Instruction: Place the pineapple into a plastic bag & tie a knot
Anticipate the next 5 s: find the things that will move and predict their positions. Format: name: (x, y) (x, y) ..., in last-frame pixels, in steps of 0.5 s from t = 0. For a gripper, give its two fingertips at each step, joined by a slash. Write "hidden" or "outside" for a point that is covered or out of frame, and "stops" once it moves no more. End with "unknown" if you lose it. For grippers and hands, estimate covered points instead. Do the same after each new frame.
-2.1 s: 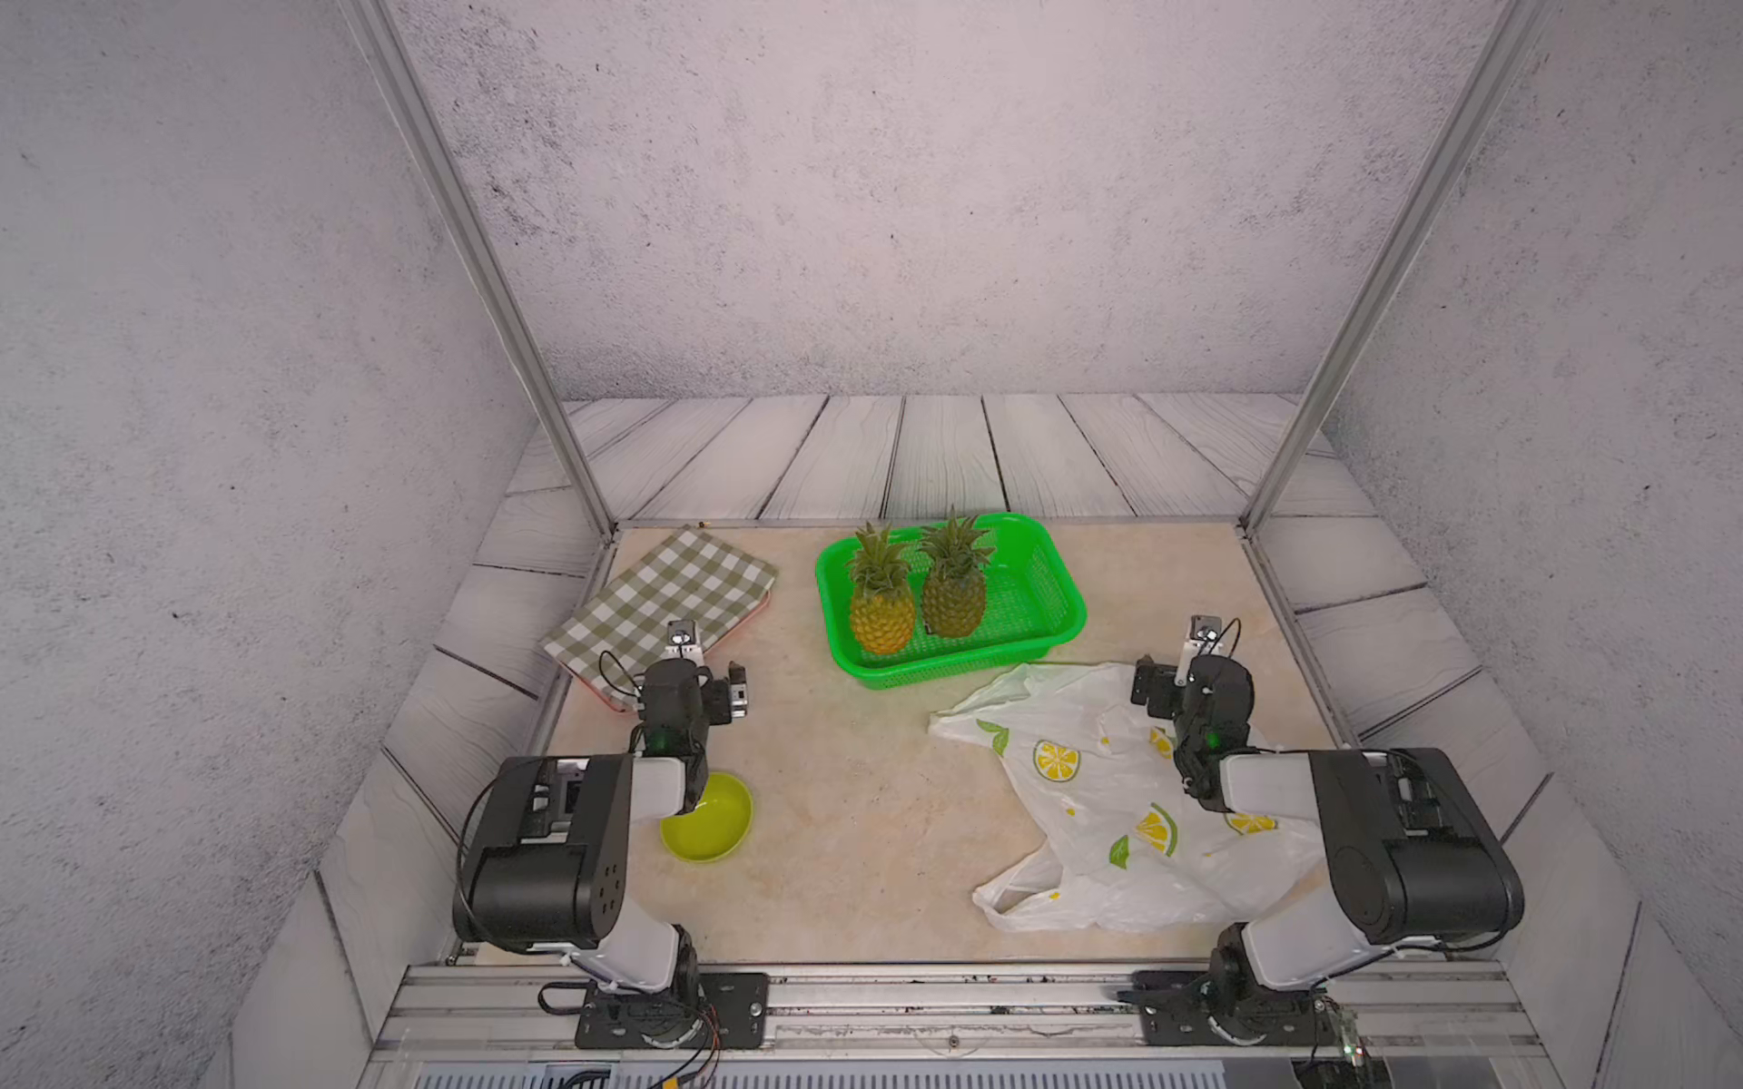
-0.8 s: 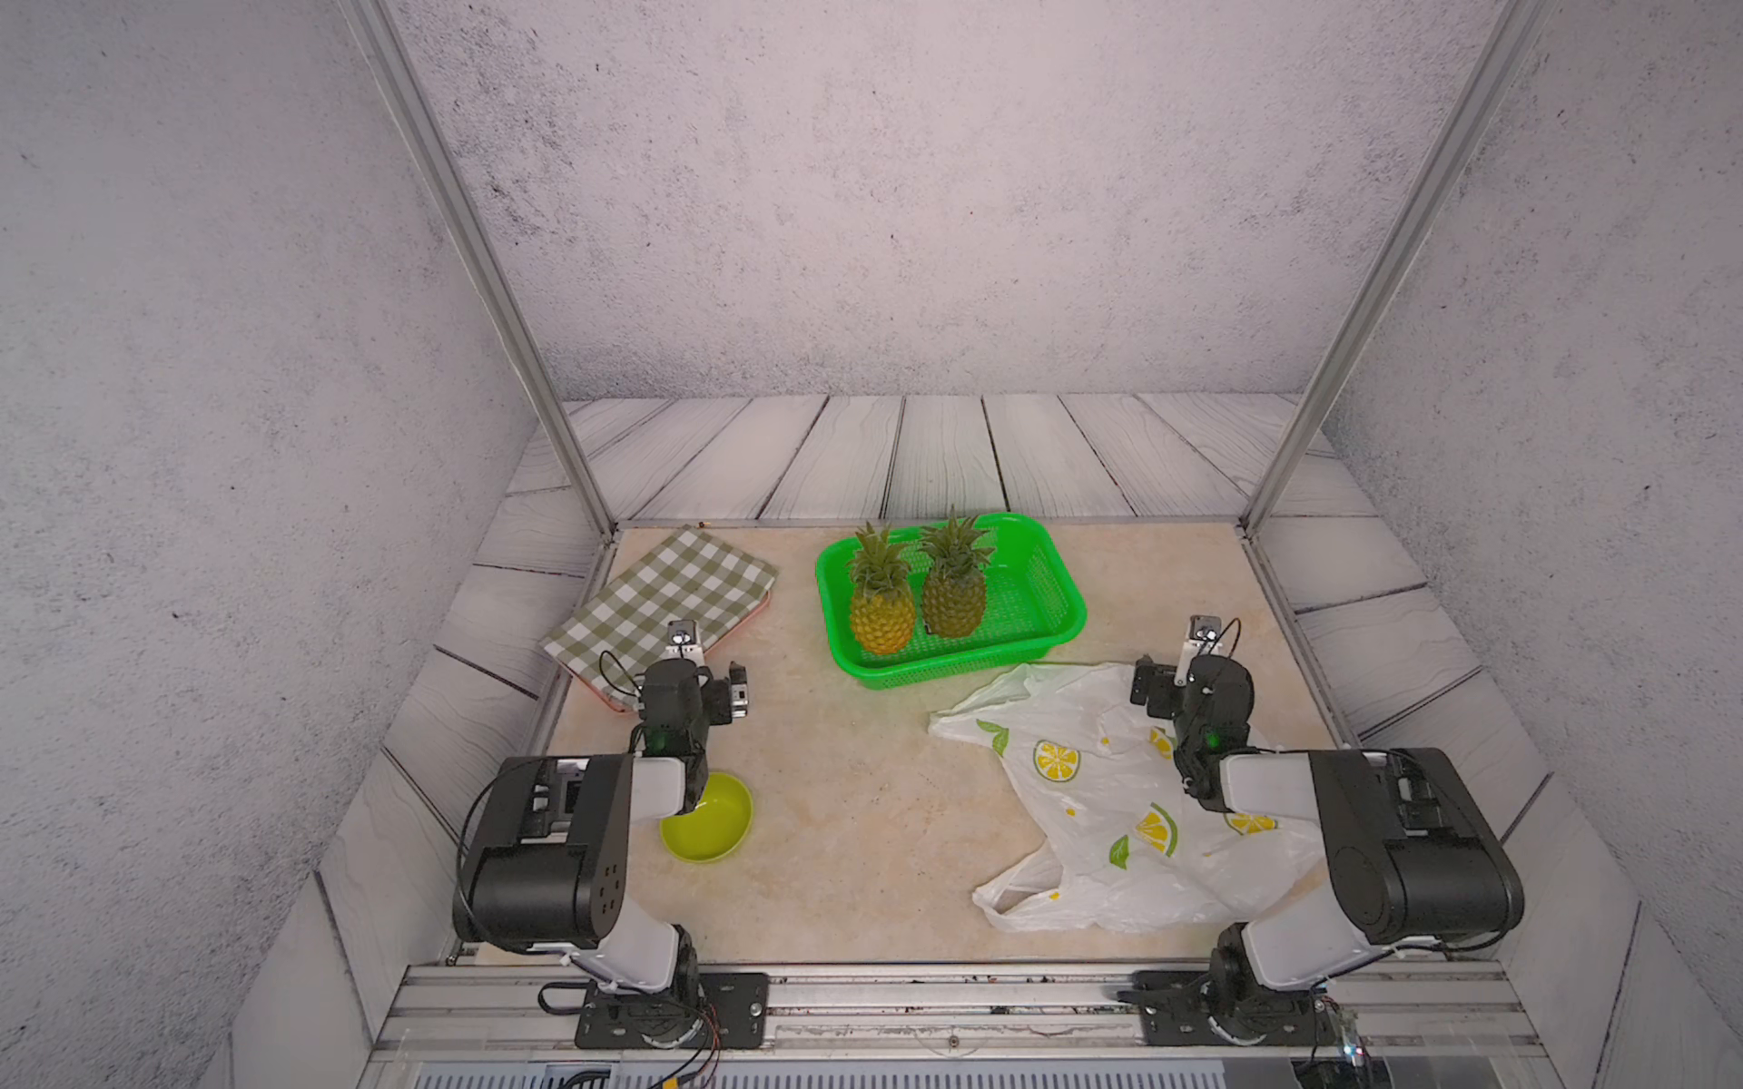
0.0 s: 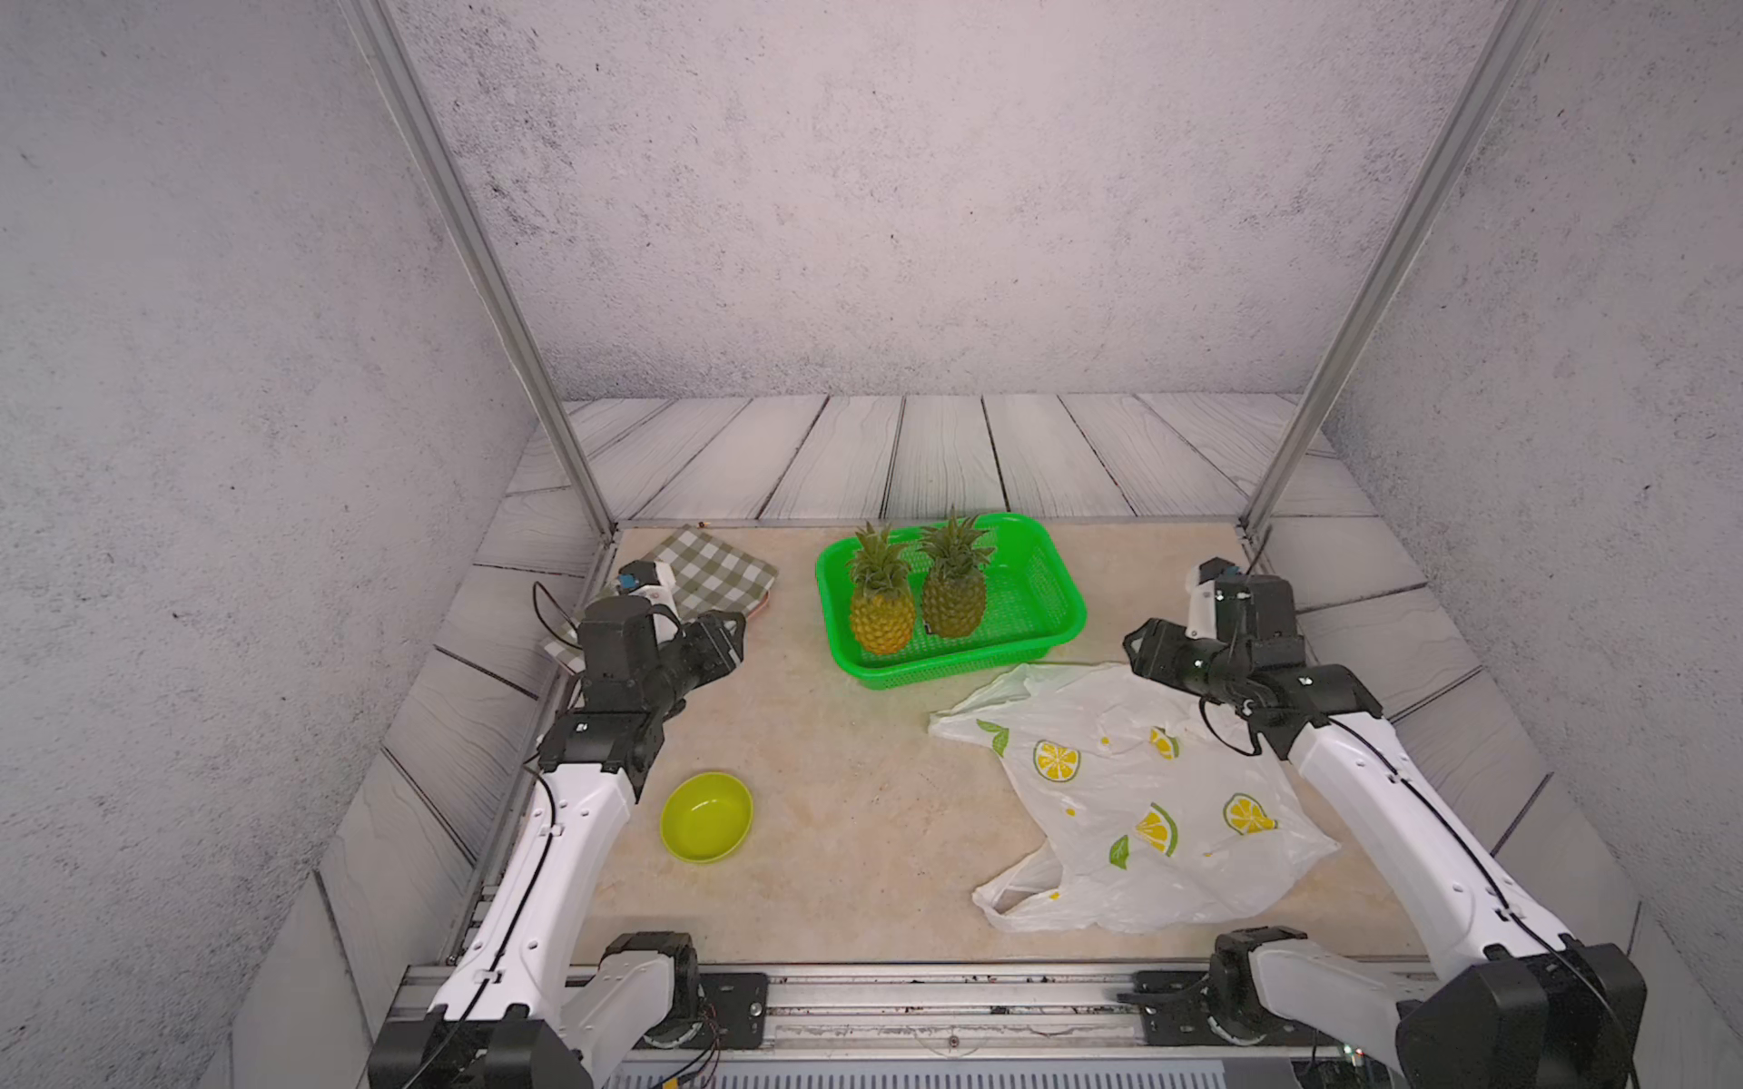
white plastic bag with lemon print: (1133, 798) (1133, 798) (1133, 798) (1135, 796) (1142, 786) (1109, 779) (1093, 780) (1082, 767) (1073, 762) (1074, 760) (1102, 732)
robot's left gripper: (715, 631)/(743, 618) (768, 756)/(794, 742) (771, 763)/(796, 747) (772, 762)/(797, 746) (791, 738)/(815, 727) (921, 738)/(957, 746) (972, 742)/(1011, 751) (980, 750)/(981, 750) (926, 741)/(931, 742) (929, 700)/(956, 707) (822, 615)/(892, 622)
robot's right gripper: (1125, 642)/(1163, 654) (1032, 796)/(1088, 784) (1025, 818)/(1074, 796) (1033, 795)/(1055, 786) (1078, 745)/(1078, 745) (1072, 720)/(1073, 720) (1057, 721)/(1058, 721) (1114, 686)/(1115, 686) (1179, 667)/(1180, 667) (1103, 682)/(1104, 682) (1165, 628)/(1166, 628)

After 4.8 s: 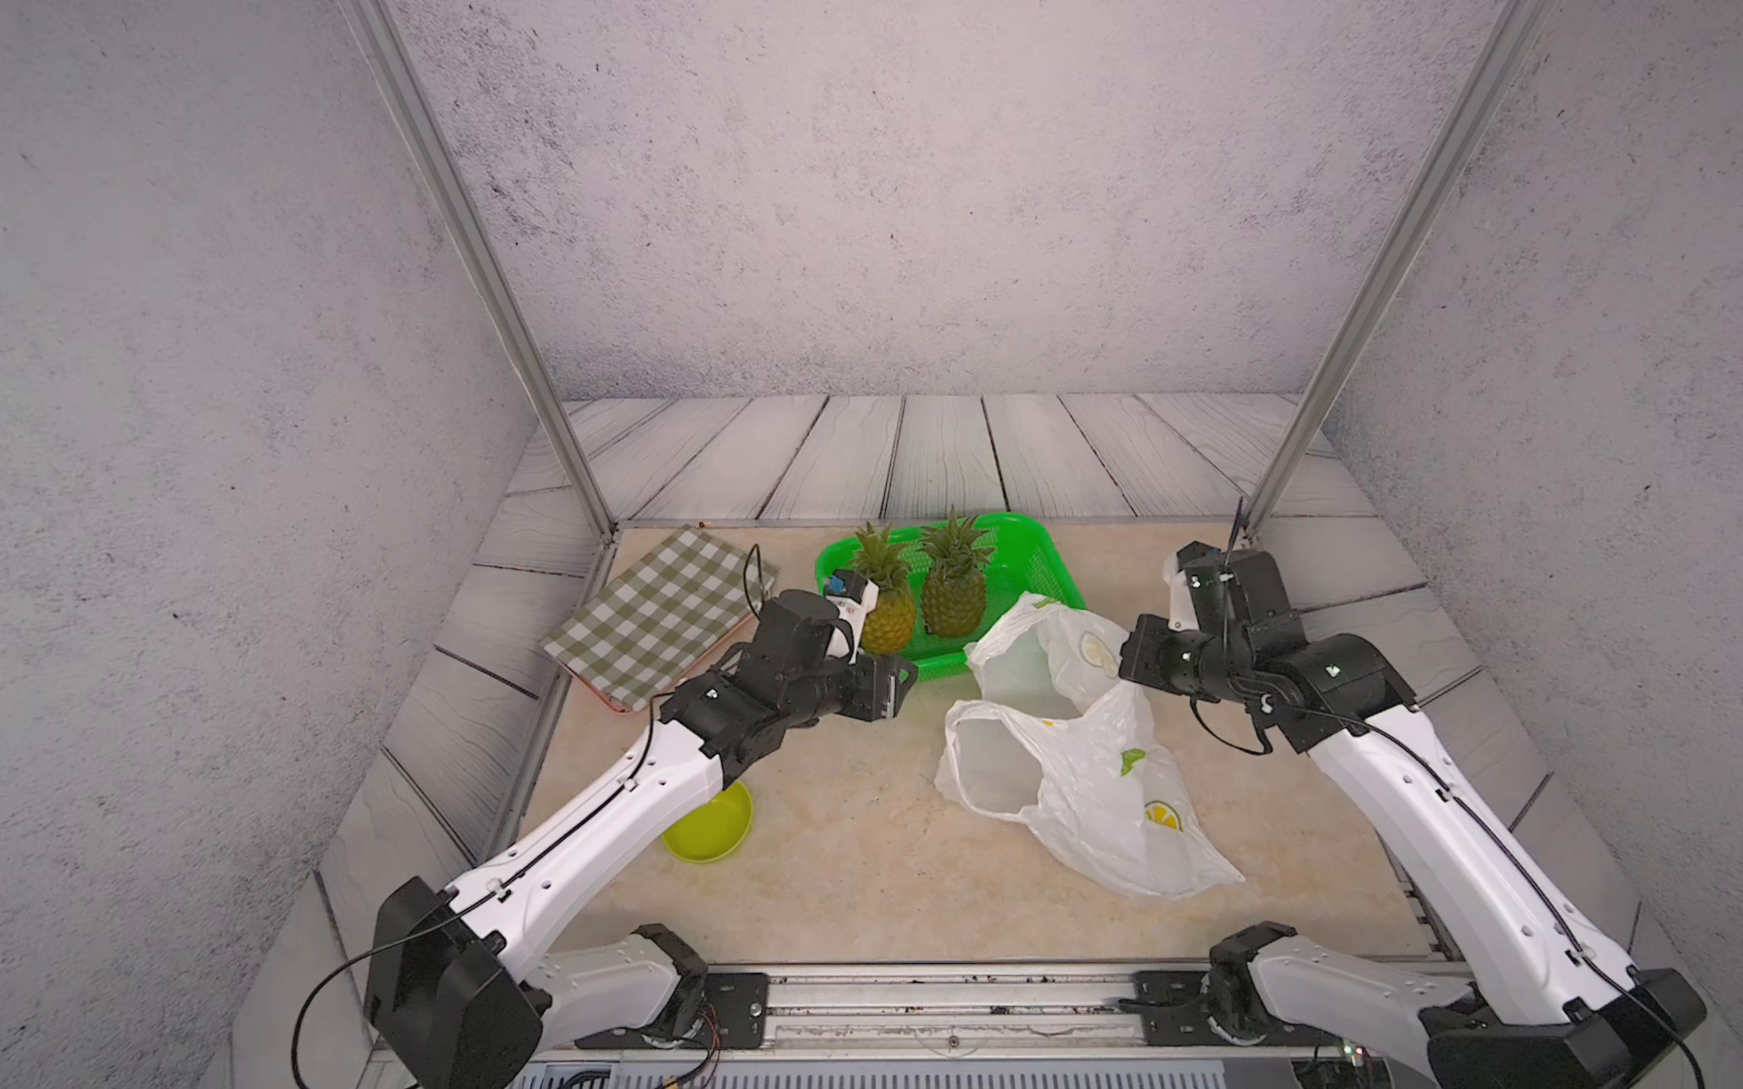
white plastic bag with lemon print: (1079, 746) (1138, 711) (1155, 716) (1149, 724) (1140, 724) (1132, 727) (1113, 737) (1085, 748) (1076, 751) (1066, 750) (1006, 728)
yellow pineapple: (880, 596) (880, 596) (880, 596) (882, 596) (867, 608) (915, 678) (960, 714) (975, 701) (989, 703) (991, 708) (953, 676)
robot's left gripper: (871, 664)/(916, 673) (815, 555)/(885, 555) (842, 546)/(905, 545) (885, 549)/(888, 549) (845, 557)/(852, 556) (865, 632)/(872, 630) (926, 639)/(933, 638) (940, 611)/(947, 610) (947, 675)/(954, 673) (949, 667)/(955, 665) (919, 642)/(925, 640)
robot's right gripper: (1126, 649)/(1127, 649) (1196, 625)/(1197, 626) (1173, 632)/(1173, 632) (1164, 637)/(1164, 637) (1149, 638)/(1150, 638) (1136, 638)/(1137, 638) (1121, 656)/(1121, 656) (1092, 669)/(1092, 669) (1044, 654)/(1045, 655) (1024, 650)/(1024, 651) (970, 616)/(971, 616)

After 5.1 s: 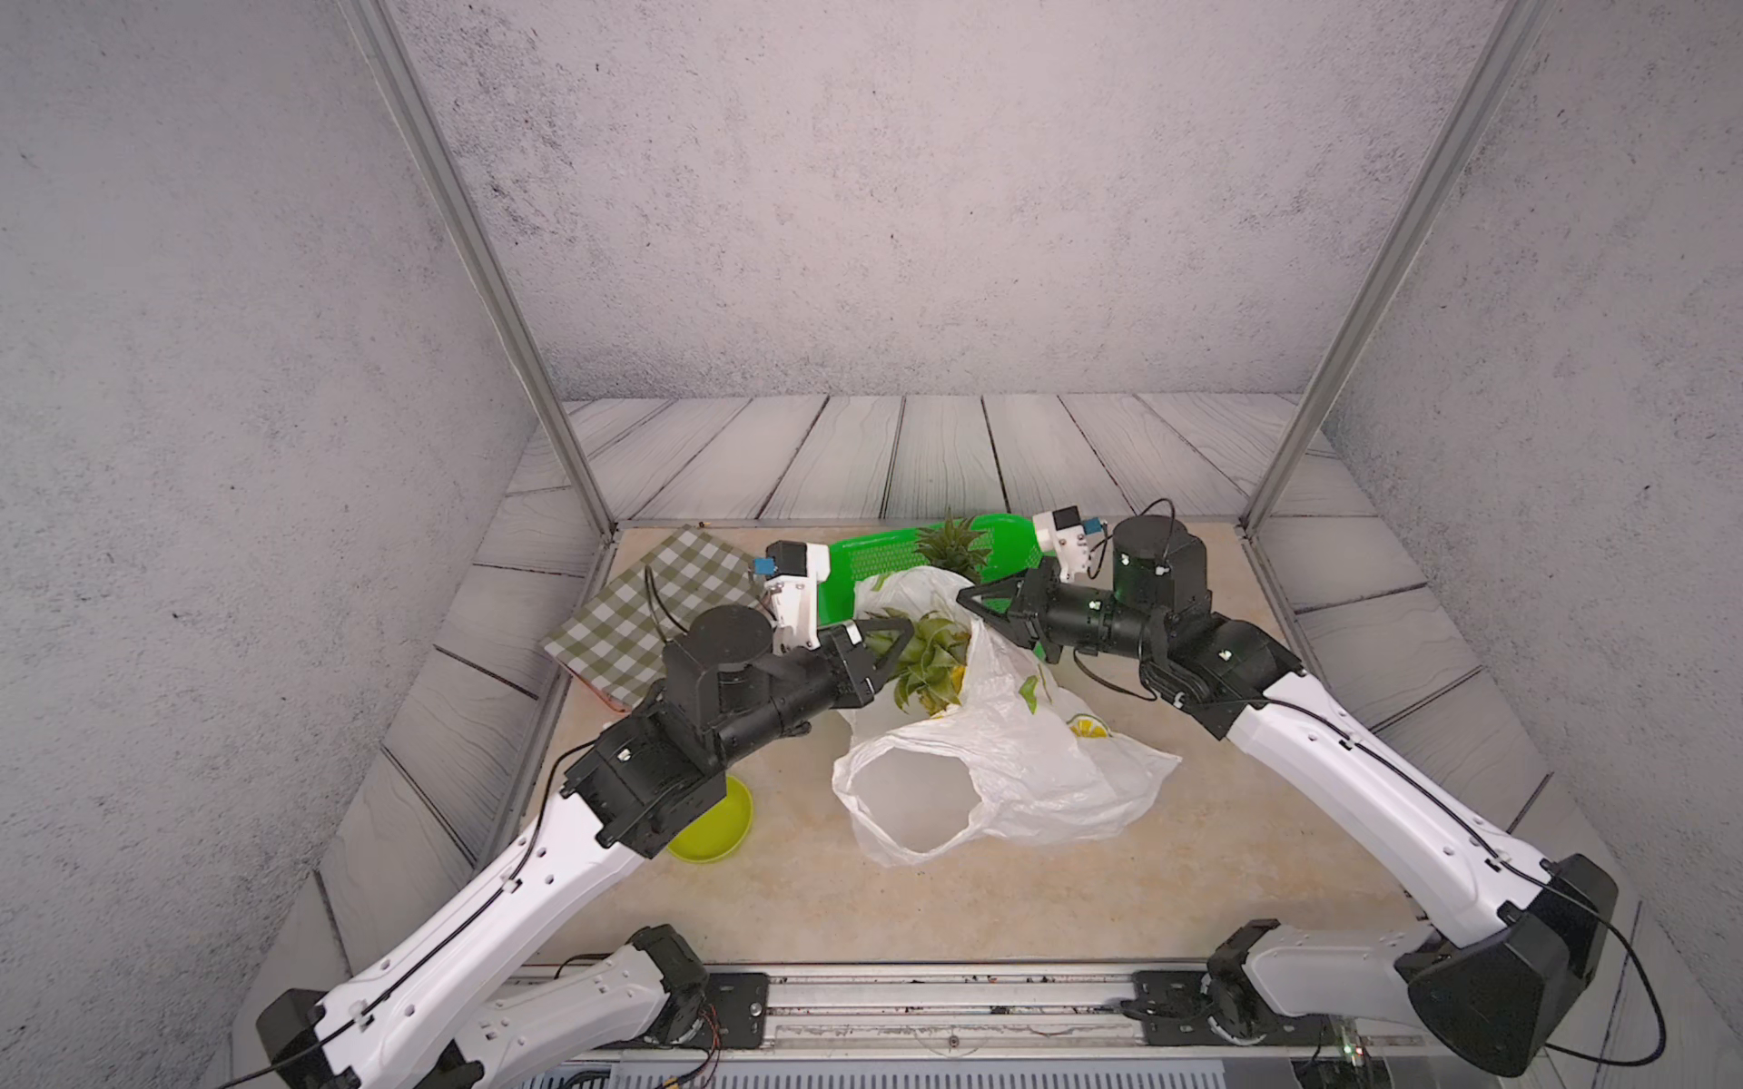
white plastic bag with lemon print: (994, 724) (957, 702) (970, 726) (988, 732) (1010, 724) stops
yellow pineapple: (945, 670) (921, 683) (929, 724) (950, 743) (978, 741) stops
greenish-brown pineapple: (950, 580) (950, 580) (950, 580) (950, 580) (950, 580) (950, 580) (950, 580) (950, 580) (939, 589) (899, 581) (843, 662)
robot's left gripper: (904, 628)/(910, 627) (895, 680)/(902, 679) (888, 700)/(895, 699) (924, 686)/(962, 676) (929, 642)/(978, 641) (860, 557)/(926, 562) (912, 534)/(977, 549) (929, 536)/(971, 548) (936, 543)/(945, 544) (884, 525)/(894, 527) (786, 678)/(797, 678)
robot's right gripper: (961, 596)/(961, 597) (953, 641)/(953, 641) (947, 639)/(947, 640) (956, 668)/(956, 669) (1060, 640)/(1060, 641) (1090, 651)/(1090, 651) (1088, 660)/(1088, 660) (1084, 667)/(1084, 667) (1086, 660)/(1099, 686) (1108, 689)/(1129, 703) (962, 798)/(998, 797)

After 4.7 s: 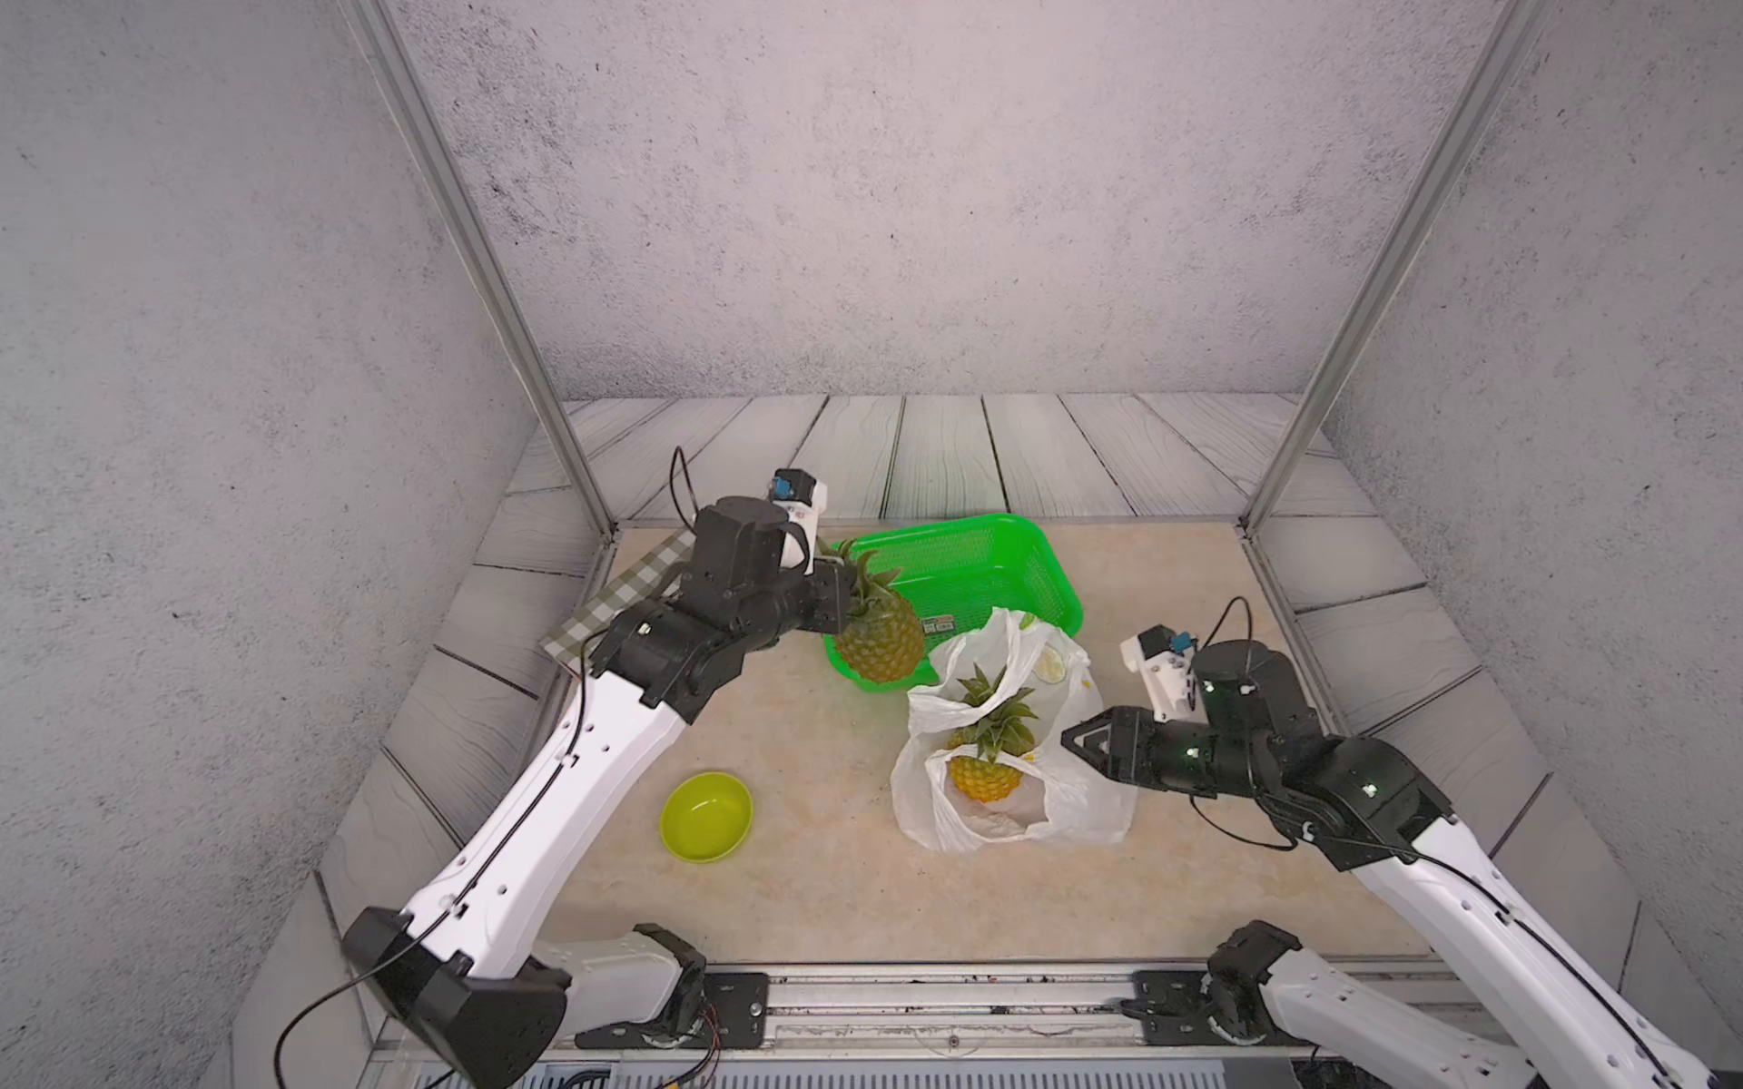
white plastic bag with lemon print: (1016, 735) (1014, 734) (1013, 732) (1012, 738) (1015, 747) (1019, 749) (1027, 742) (1038, 736) (1079, 743) (1095, 774) (1025, 813)
yellow pineapple: (986, 746) (986, 746) (986, 746) (982, 751) (979, 760) (989, 760) (998, 747) (1013, 735) (1092, 741) (1091, 756) (1022, 783)
greenish-brown pineapple: (869, 615) (825, 693) (785, 766) (812, 766) (872, 757) (942, 765) (942, 755) (947, 746) (1021, 743) (1012, 737) (948, 729)
robot's left gripper: (844, 572)/(855, 573) (757, 711)/(768, 712) (750, 724)/(762, 724) (757, 726)/(768, 726) (835, 705)/(844, 706) (904, 709)/(915, 711) (896, 686)/(909, 689) (948, 691)/(960, 696) (1009, 697)/(1020, 702) (965, 667)/(977, 671) (920, 664)/(931, 667)
robot's right gripper: (1062, 737)/(1083, 743) (928, 800)/(971, 796) (894, 782)/(940, 775) (890, 783)/(913, 778) (971, 823)/(975, 822) (1031, 825)/(1031, 825) (1029, 827)/(1029, 827) (1028, 820)/(1029, 820) (1038, 783)/(1038, 783) (1039, 785)/(1039, 785) (925, 712)/(925, 712)

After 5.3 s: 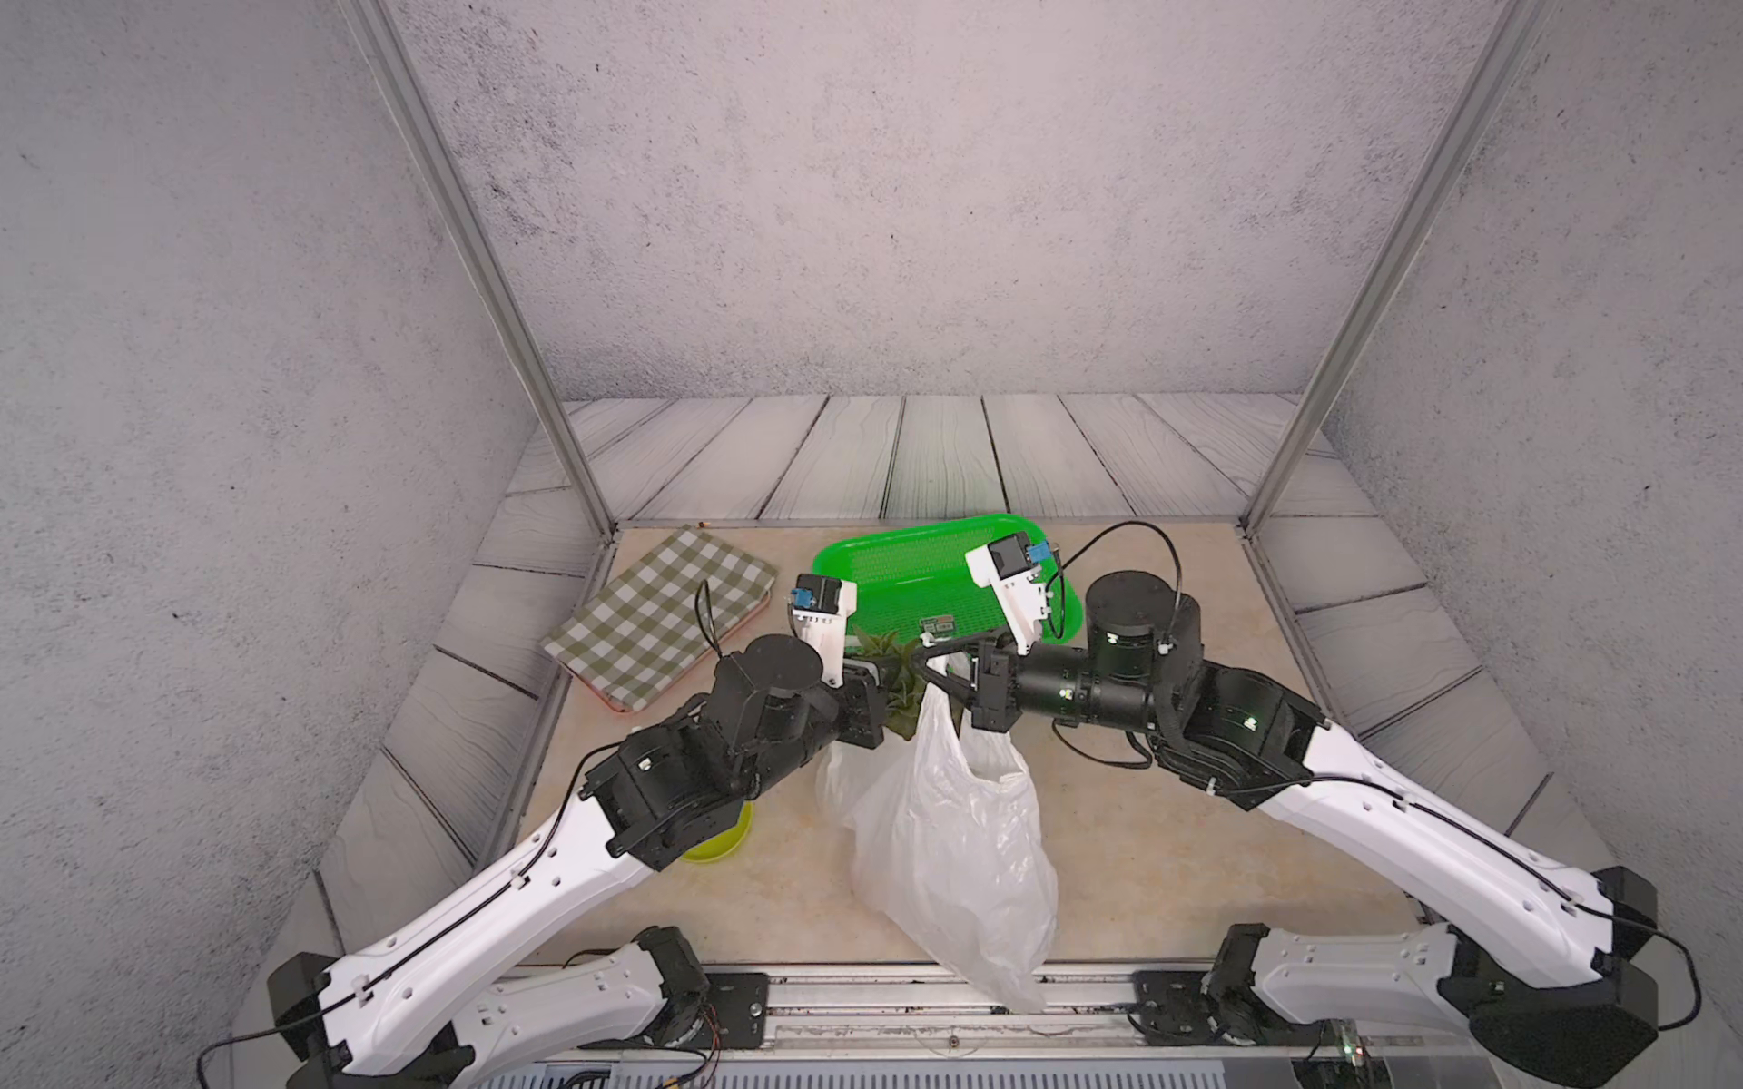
white plastic bag with lemon print: (942, 828) (937, 849) (970, 810) (974, 803) (970, 800) (970, 800) (967, 801) (969, 793) (970, 765) (962, 739) (961, 732)
yellow pineapple: (953, 800) (944, 822) (977, 786) (990, 783) (983, 795) (981, 795) (975, 800) (981, 788) (995, 755) (998, 734) (1000, 730)
greenish-brown pineapple: (885, 735) (891, 772) (896, 782) (894, 808) (882, 819) (882, 819) (882, 822) (889, 809) (900, 777) (897, 763) (899, 760)
robot's left gripper: (888, 661)/(899, 663) (888, 716)/(899, 719) (940, 715)/(949, 717) (916, 724)/(967, 729) (770, 740)/(831, 742) (800, 753)/(848, 726) (849, 729)/(883, 698) (862, 717)/(875, 706) (844, 594)/(845, 594) (790, 578)/(792, 578) (826, 588)/(827, 588)
robot's right gripper: (912, 656)/(912, 656) (943, 694)/(944, 693) (913, 637)/(914, 637) (967, 663)/(968, 662) (975, 666)/(976, 666) (972, 670)/(973, 670) (973, 672)/(974, 672) (977, 672)/(977, 672) (1058, 599)/(1058, 599) (1129, 559)/(1129, 559) (1119, 581)/(1119, 581)

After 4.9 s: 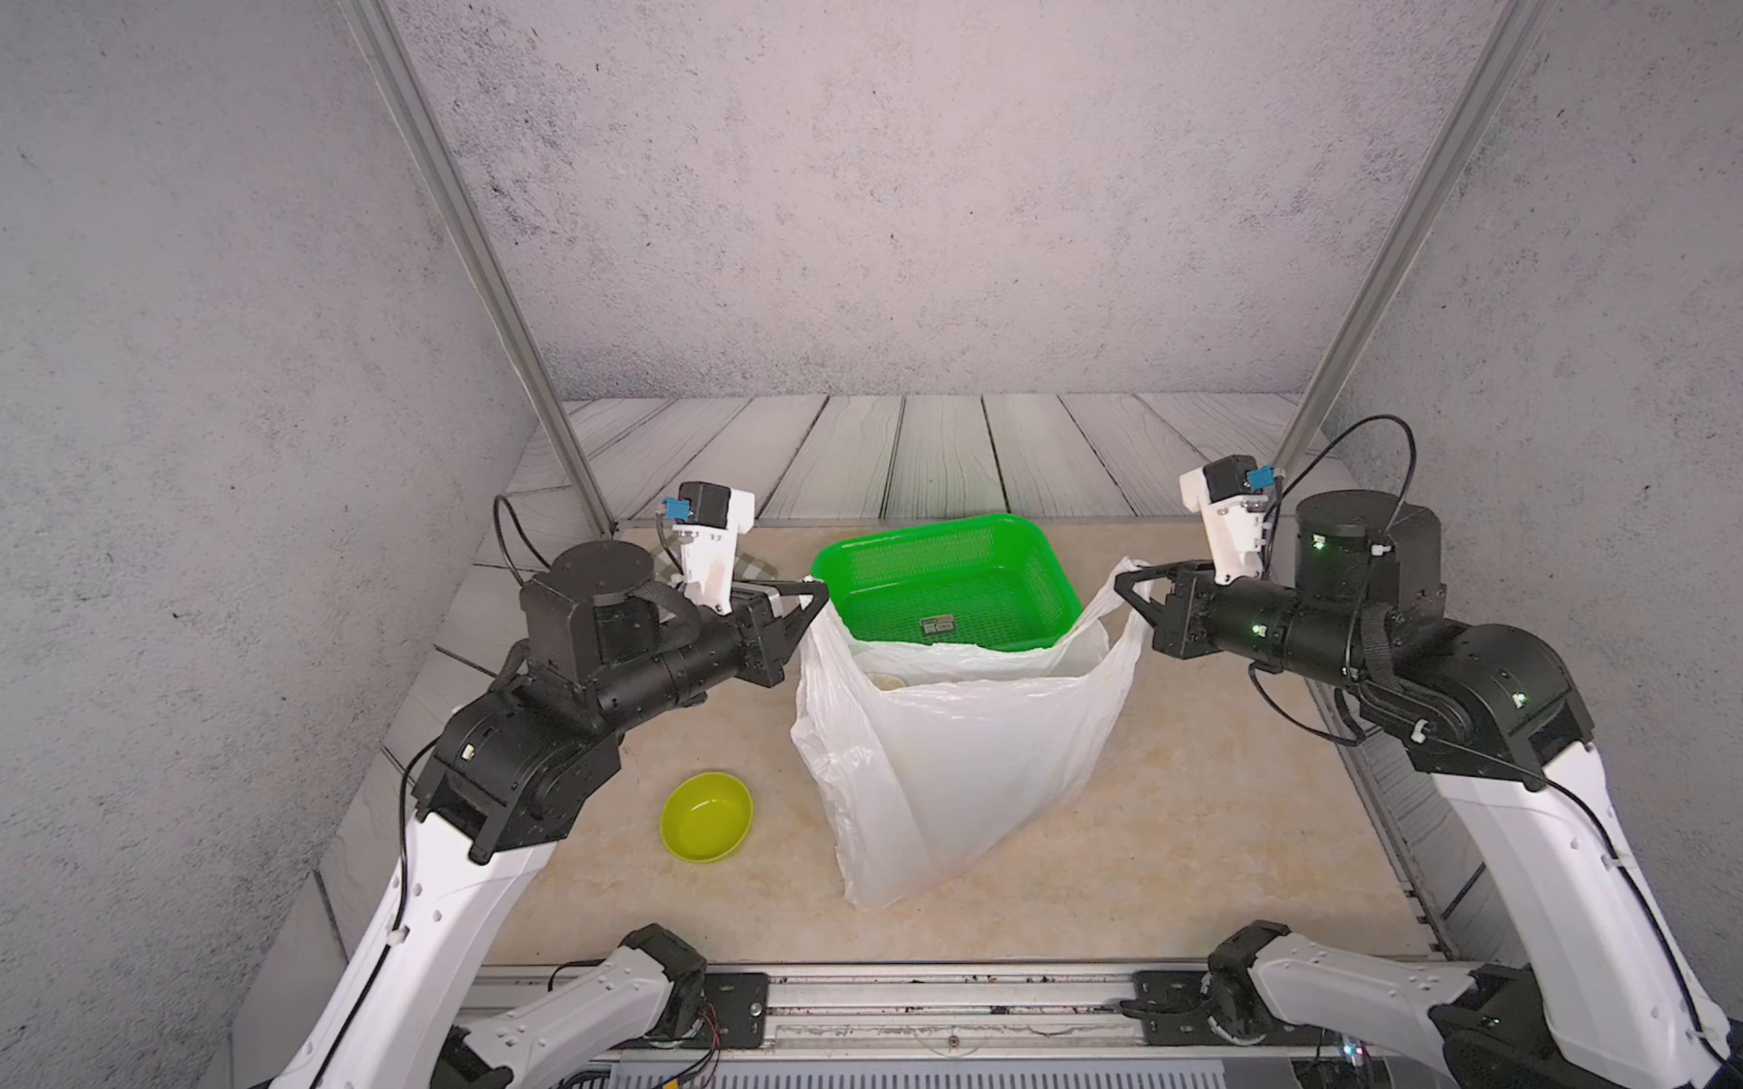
white plastic bag with lemon print: (961, 738) (961, 694) (984, 701) stops
yellow pineapple: (999, 735) (1002, 700) (1023, 711) stops
greenish-brown pineapple: (899, 768) (901, 713) (920, 716) stops
robot's left gripper: (823, 590)/(825, 590) (847, 559)/(849, 559) (870, 562)/(871, 562) (875, 583)/(881, 586) (841, 598)/(873, 607) (778, 596)/(825, 609) (743, 610)/(787, 603) (749, 611)/(788, 603) (769, 608)/(816, 613) (815, 578)/(853, 615) (873, 598)/(921, 654)
robot's right gripper: (1120, 579)/(1121, 579) (1111, 582)/(1112, 582) (1093, 616)/(1094, 616) (1079, 600)/(1114, 596) (1112, 592)/(1170, 585) (965, 577)/(997, 555) (889, 614)/(918, 594) (857, 604)/(888, 589) (874, 588)/(877, 586) stops

